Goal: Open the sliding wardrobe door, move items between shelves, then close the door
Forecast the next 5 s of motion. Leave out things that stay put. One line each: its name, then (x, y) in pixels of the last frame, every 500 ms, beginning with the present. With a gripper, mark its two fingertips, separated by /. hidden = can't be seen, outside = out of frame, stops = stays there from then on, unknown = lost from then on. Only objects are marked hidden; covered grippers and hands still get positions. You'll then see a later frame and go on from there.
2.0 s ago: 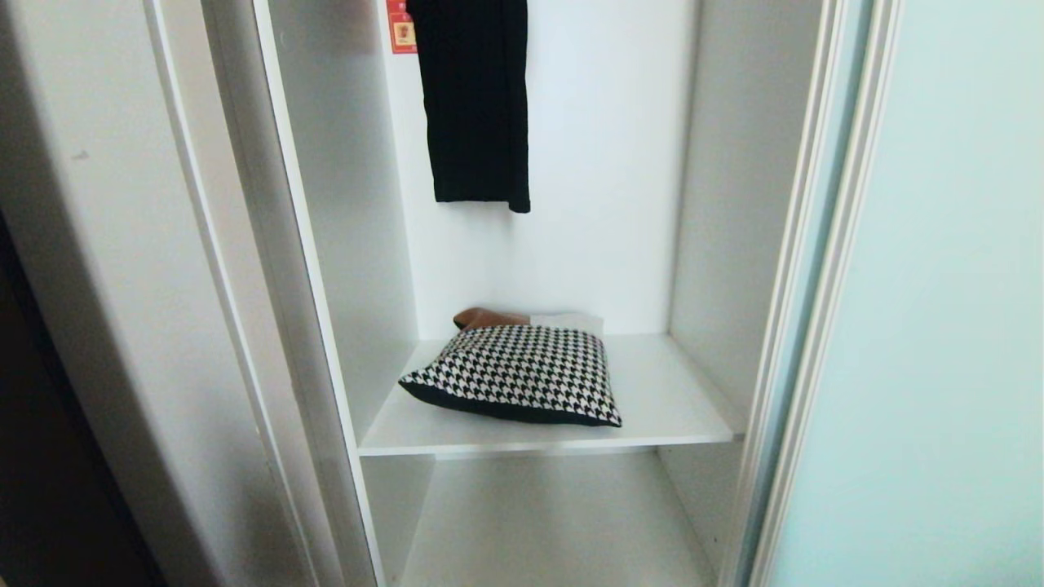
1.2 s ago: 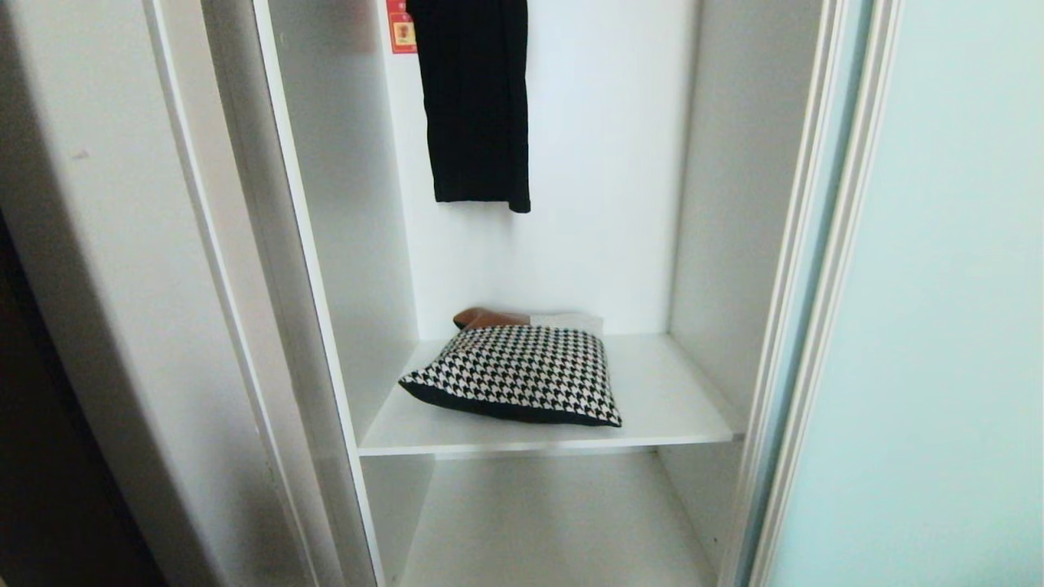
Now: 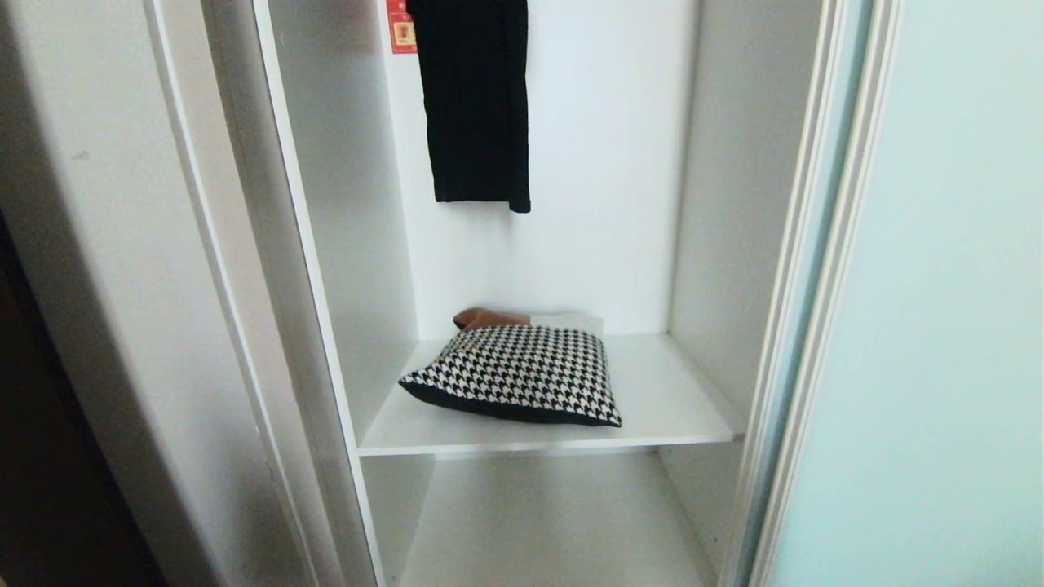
pale blue sliding wardrobe door: (936, 310) (916, 304) stops
robot's right gripper: outside outside outside outside outside (970, 261)/(972, 261) (908, 269)/(909, 269) (860, 292)/(861, 292) (847, 288)/(847, 288) (833, 298)/(834, 299) (820, 307)/(820, 307)

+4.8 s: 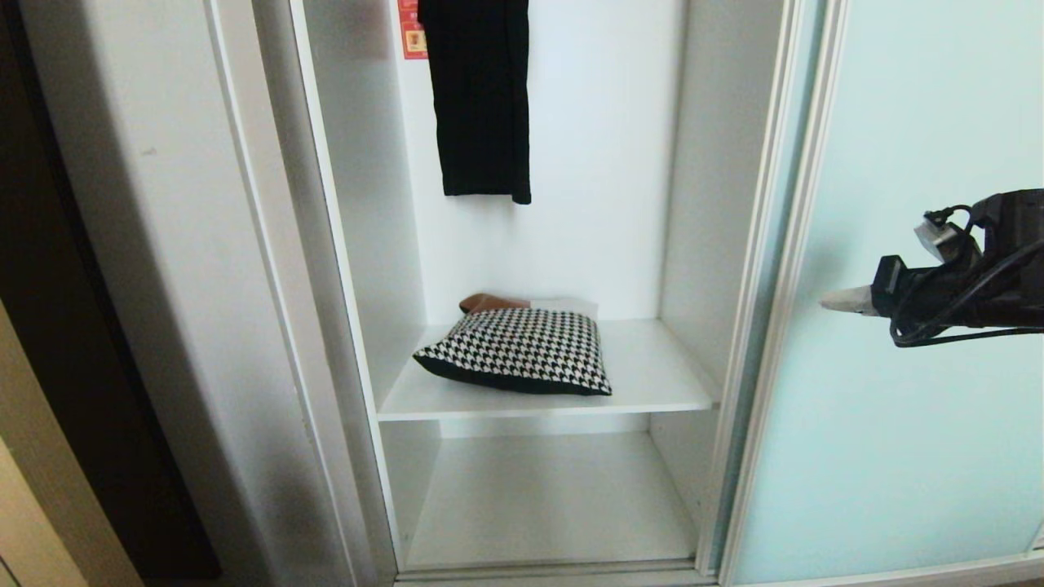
pale blue sliding wardrobe door: (912, 300) (912, 300) (912, 300) (912, 300) (912, 300) (912, 300) (912, 300) (912, 300) (911, 300) (906, 299) (889, 295)
robot's right gripper: (824, 306)/(825, 307) (816, 309)/(816, 310) (816, 316)/(817, 317) (808, 322)/(809, 322) (805, 324)/(806, 325) (801, 329)/(801, 330) (799, 331)/(799, 332) (792, 332)/(793, 333) (787, 331)/(788, 331) (777, 331)/(777, 331) (747, 335)/(748, 336)

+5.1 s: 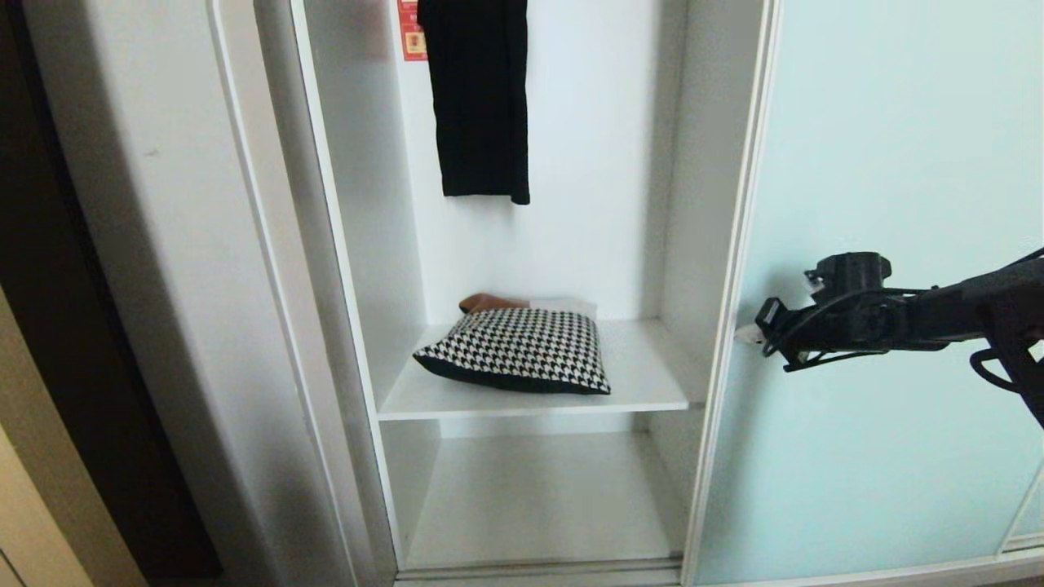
pale blue sliding wardrobe door: (884, 293) (856, 285) (827, 277) (809, 276) (791, 274) stops
robot's right gripper: (733, 338)/(733, 338) (668, 341)/(669, 341) (628, 355)/(629, 356) (639, 352)/(640, 353) (721, 364)/(722, 365) (885, 468)/(886, 467) outside outside outside outside outside

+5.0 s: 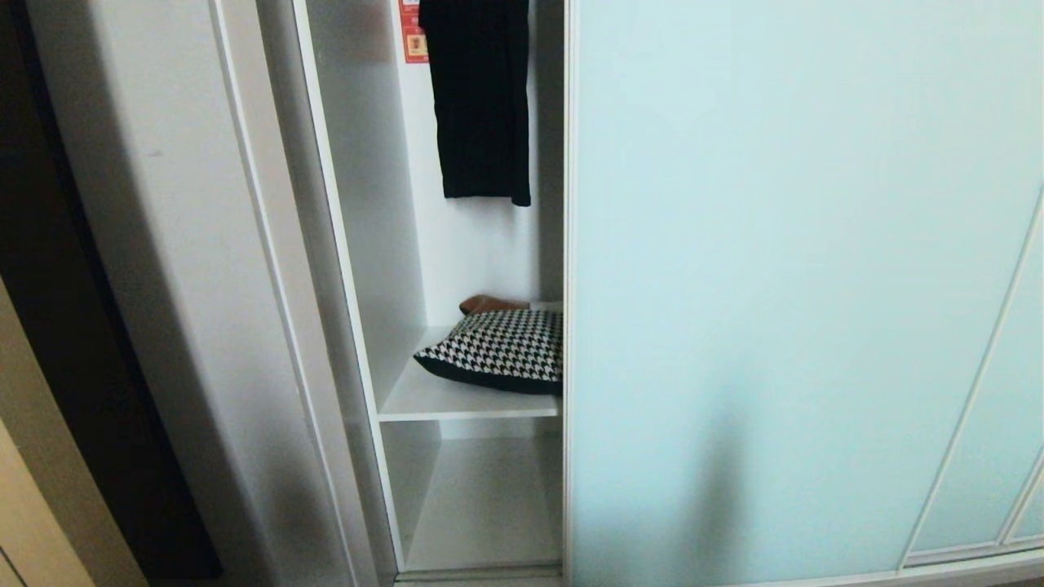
robot's left gripper: outside outside outside outside outside (354, 136)/(355, 136) (547, 212)/(548, 212) (587, 256)/(587, 256) (587, 280)/(588, 280) (595, 297)/(595, 297) (597, 314)/(598, 314)

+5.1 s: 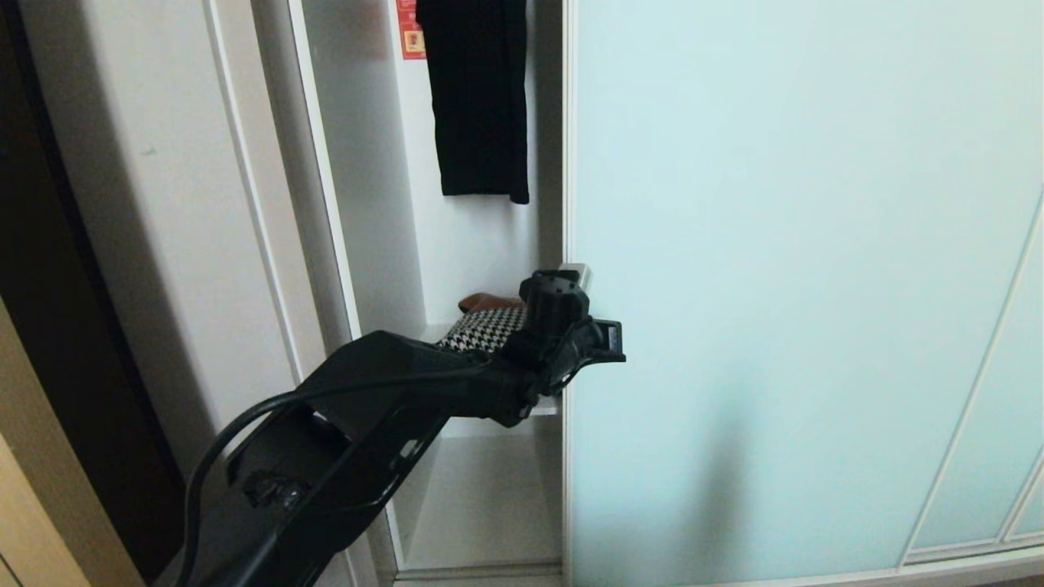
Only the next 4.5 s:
pale blue sliding wardrobe door: (785, 274) (785, 274) (785, 274) (782, 274) (763, 274) (734, 273) (706, 272) (653, 272) (600, 272) (564, 272)
robot's left gripper: (597, 317)/(598, 317) (591, 329)/(592, 329) (571, 327)/(572, 327) (567, 321)/(568, 321) (549, 310)/(550, 310) (520, 303)/(521, 303) (470, 293)/(470, 293) (424, 273)/(425, 273) (418, 239)/(419, 239) (409, 246)/(410, 246)

